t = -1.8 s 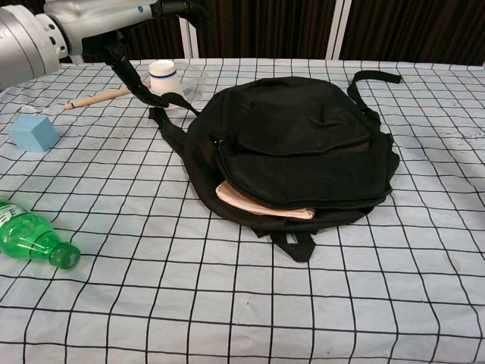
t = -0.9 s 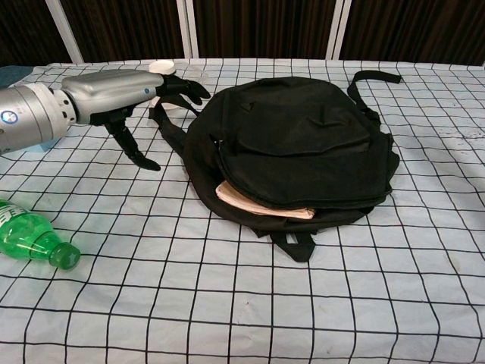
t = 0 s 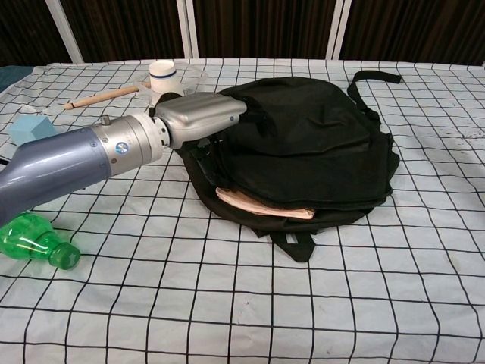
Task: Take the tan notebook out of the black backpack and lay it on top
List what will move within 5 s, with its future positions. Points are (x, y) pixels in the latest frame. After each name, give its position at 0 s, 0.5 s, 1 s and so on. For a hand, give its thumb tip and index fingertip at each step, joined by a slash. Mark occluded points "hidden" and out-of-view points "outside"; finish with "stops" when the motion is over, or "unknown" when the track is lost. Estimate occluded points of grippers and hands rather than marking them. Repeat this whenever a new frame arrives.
tan spiral notebook: (282, 179) (282, 179) (282, 179) (282, 179) (277, 177) (273, 176) (273, 176) (273, 176) (272, 177) stops
black backpack: (288, 154) (288, 154) (288, 153) (286, 151) (282, 143) (276, 145) (276, 149) stops
left robot hand: (229, 187)/(265, 134) (255, 192)/(289, 152) (274, 166)/(292, 144) (256, 124)/(268, 102) (230, 105)/(231, 82) (221, 111)/(226, 93) (237, 112)/(241, 93) (241, 105)/(244, 85) (245, 99)/(248, 80) (247, 100)/(250, 81) (248, 97)/(251, 78)
right robot hand: outside outside outside outside (483, 140)/(462, 71) (411, 177)/(356, 112) (356, 187)/(305, 126) (343, 195)/(293, 139) (328, 201)/(279, 153) (312, 198)/(265, 167) (302, 189)/(266, 171)

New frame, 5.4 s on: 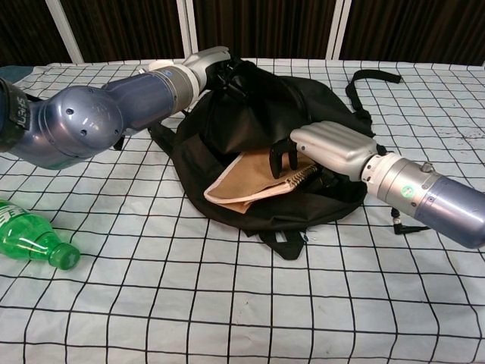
tan spiral notebook: (267, 172) (271, 152) (291, 128) (360, 78) (451, 21) (469, 0) (406, 29) (319, 77) (280, 146) (278, 170) (284, 179)
left robot hand: (247, 95)/(250, 76) (244, 95)/(248, 75) (241, 96)/(244, 77) (241, 101)/(245, 82) (238, 107)/(248, 82) (214, 120)/(238, 81) (164, 100)/(184, 55) (105, 56)/(106, 11) (91, 53)/(87, 11) (89, 57)/(85, 13) (77, 67)/(73, 14)
right robot hand: (299, 188)/(276, 177) (294, 165)/(286, 142) (312, 130)/(321, 102) (393, 58)/(407, 35) outside outside outside (329, 74)/(330, 45) (295, 152)/(289, 125) (301, 177)/(278, 134) (381, 144)/(349, 85)

